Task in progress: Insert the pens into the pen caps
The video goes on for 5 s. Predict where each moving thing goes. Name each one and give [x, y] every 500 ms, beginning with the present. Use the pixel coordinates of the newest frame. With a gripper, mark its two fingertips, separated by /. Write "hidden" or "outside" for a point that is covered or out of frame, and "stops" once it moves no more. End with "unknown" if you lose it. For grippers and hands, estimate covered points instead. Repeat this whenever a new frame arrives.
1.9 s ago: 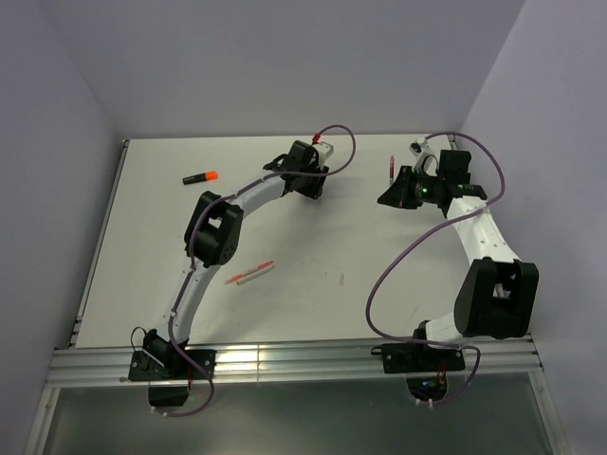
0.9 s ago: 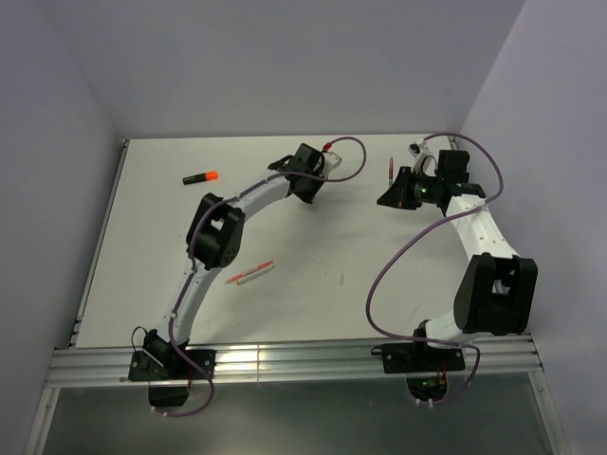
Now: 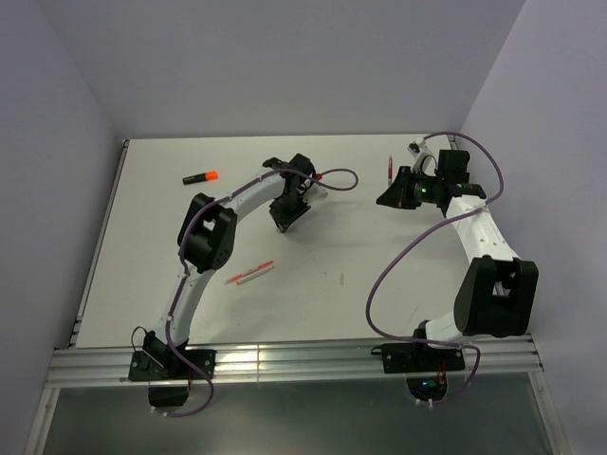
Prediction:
red pen with clear barrel: [390, 175] [383, 160] [327, 180] [317, 179] stops
clear pen cap: hidden hidden [266, 104] [299, 135] [309, 145] [309, 148] [308, 149] [309, 147] [309, 146] [311, 150] [311, 152]
robot's left gripper: [280, 229]/[283, 233] [287, 216]/[287, 216] [267, 107]/[267, 107] [302, 140]/[302, 140] [310, 147]/[310, 147] [307, 147]/[307, 147] [309, 154]/[309, 154] [313, 151]/[313, 151] [312, 149]/[312, 149] [310, 150]/[310, 150] [314, 159]/[314, 159]
robot's right gripper: [377, 201]/[379, 201] [371, 188]/[373, 187] [321, 209]/[322, 208] [310, 211]/[311, 210] [314, 212]/[315, 211] [314, 213]/[315, 212] stops

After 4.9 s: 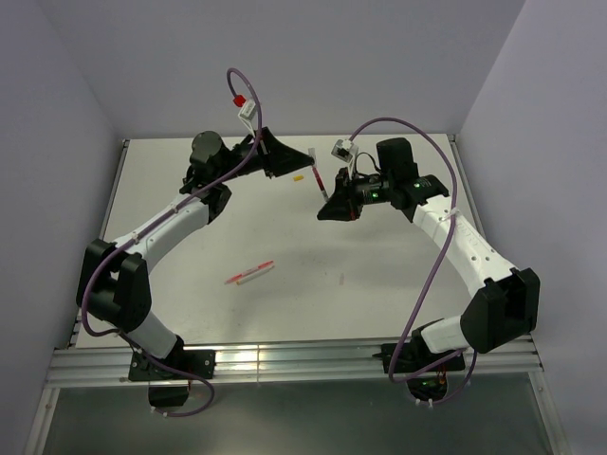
red pen with clear barrel: [322, 184] [316, 164] [313, 153] [309, 156] [304, 159] [303, 162] [302, 175] stops
clear pen cap: [312, 156] [310, 139] [309, 128] [304, 133] [298, 136] [296, 139] [294, 154] stops
robot's left gripper: [313, 159]/[313, 159] [314, 143]/[314, 143] [309, 137]/[312, 140] [282, 109]/[287, 114] [295, 120]/[300, 123] [300, 130]/[300, 130] [297, 148]/[297, 148] [302, 156]/[302, 156] stops
robot's right gripper: [318, 216]/[319, 214] [309, 197]/[309, 195] [302, 175]/[302, 173] [302, 188]/[303, 186] [298, 190]/[299, 188] [298, 191]/[299, 189] [300, 206]/[301, 204] [301, 212]/[302, 210] stops

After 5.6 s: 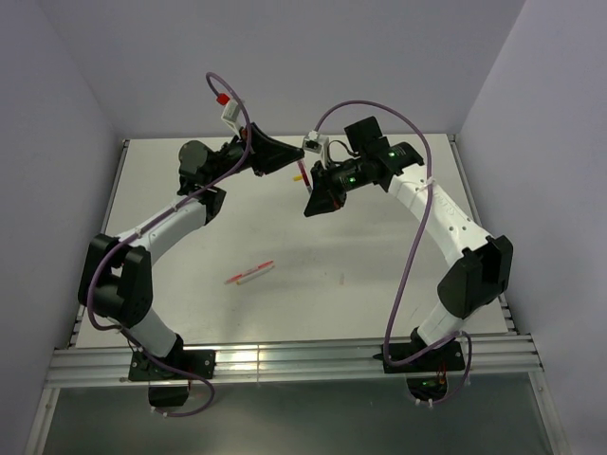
red pen with clear barrel: [305, 178] [305, 175] [304, 173] [303, 180] [303, 160] [303, 160] [299, 165] [283, 163] hidden hidden hidden
clear pen cap: [299, 157] [299, 155] [299, 152] [297, 158] [302, 140] [303, 140] [297, 144] [282, 143] hidden hidden hidden
robot's left gripper: [305, 156]/[305, 156] [304, 153]/[304, 153] [304, 152]/[304, 152] [302, 155]/[302, 156] [301, 173]/[300, 175] [297, 174]/[296, 176] [298, 169]/[297, 171] [298, 171]/[298, 171] [229, 150]/[229, 150] [199, 183]/[199, 184] [202, 187]/[203, 188]
robot's right gripper: [304, 211]/[305, 210] [304, 208]/[305, 207] [303, 205]/[304, 204] [299, 212]/[300, 211] [292, 195]/[293, 193] [290, 193]/[290, 192] [285, 205]/[286, 203] [285, 210]/[288, 201] [335, 197]/[349, 188] [343, 201]/[360, 193] [345, 204]/[363, 196]

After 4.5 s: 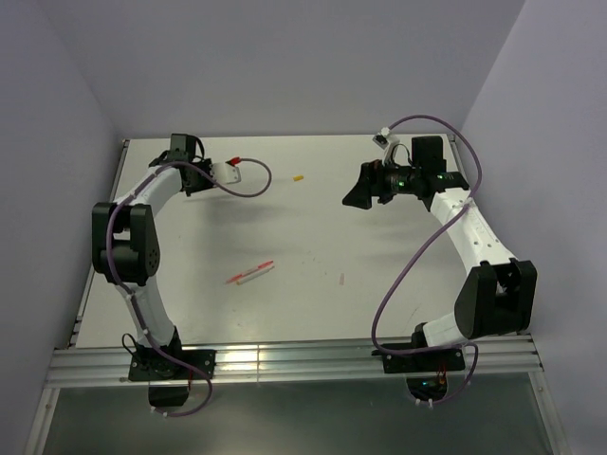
robot's left gripper: [199, 183]/[199, 184] [202, 187]/[203, 188] [203, 181]/[203, 183] [202, 180]/[203, 185] [205, 182]/[207, 194] [232, 150]/[235, 164] [286, 166]/[293, 178] [286, 172]/[295, 181] [266, 197]/[274, 204] [262, 234]/[268, 245] [247, 252]/[252, 262]
robot's right gripper: [343, 201]/[360, 193] [345, 204]/[363, 196] [345, 204]/[364, 196] [346, 205]/[364, 196] [346, 205]/[364, 196] [348, 203]/[367, 195] [364, 197]/[384, 192] [366, 199]/[386, 194] [367, 202]/[386, 198] [367, 210]/[387, 206] [367, 214]/[387, 209]

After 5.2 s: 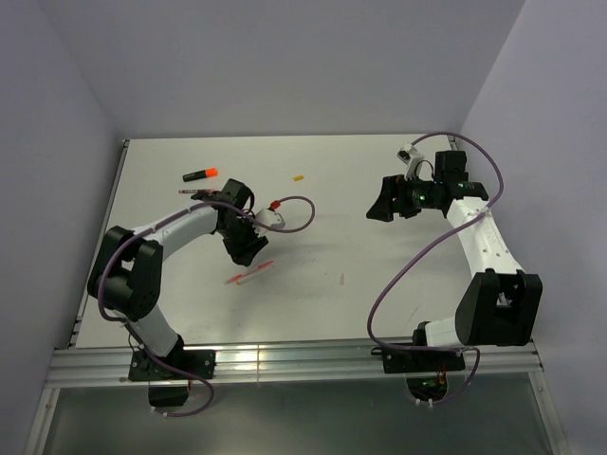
slim orange-pink pen: [249, 272] [249, 272] [249, 272] [251, 272] [256, 274] [263, 276] [266, 269] [263, 256] [258, 245] hidden [251, 229]
white pen with yellow tip: [255, 275] [255, 275] [255, 275] [255, 275] [258, 276] [264, 278] [266, 274] [265, 266] [265, 266] [266, 265] [281, 242]
robot's left gripper: [244, 253]/[249, 264] [246, 262]/[250, 272] [251, 265]/[254, 274] [253, 268]/[256, 277] [256, 271]/[259, 280] [268, 275]/[270, 281] [268, 269]/[270, 274] [268, 257]/[268, 257] [266, 259]/[269, 264] [271, 263]/[273, 265] [286, 238]/[288, 240]

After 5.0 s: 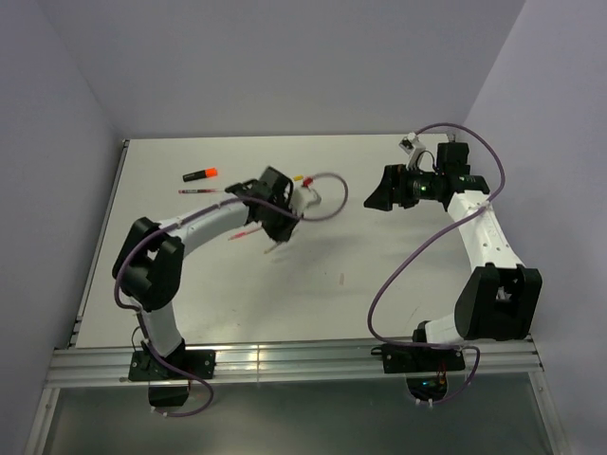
white pen with yellow tip: [281, 242] [301, 209] [322, 175] [334, 158] [337, 156] [349, 160] [376, 169] [383, 171] stops
robot's left gripper: [286, 237]/[288, 239] [316, 158]/[318, 159] [327, 152]/[329, 152] [334, 155]/[335, 154] [337, 152]/[338, 152] [316, 152]/[335, 155] [288, 162]/[304, 173] [286, 171]/[300, 182] [291, 172]/[304, 182] [295, 178]/[298, 181] [293, 201]/[294, 202]
robot's right gripper: [365, 203]/[383, 199] [338, 185]/[349, 179] [320, 189]/[328, 184] [318, 186]/[323, 184] [321, 184]/[322, 183] [327, 189]/[329, 189] [363, 193]/[365, 193] [366, 195]/[369, 195] stops

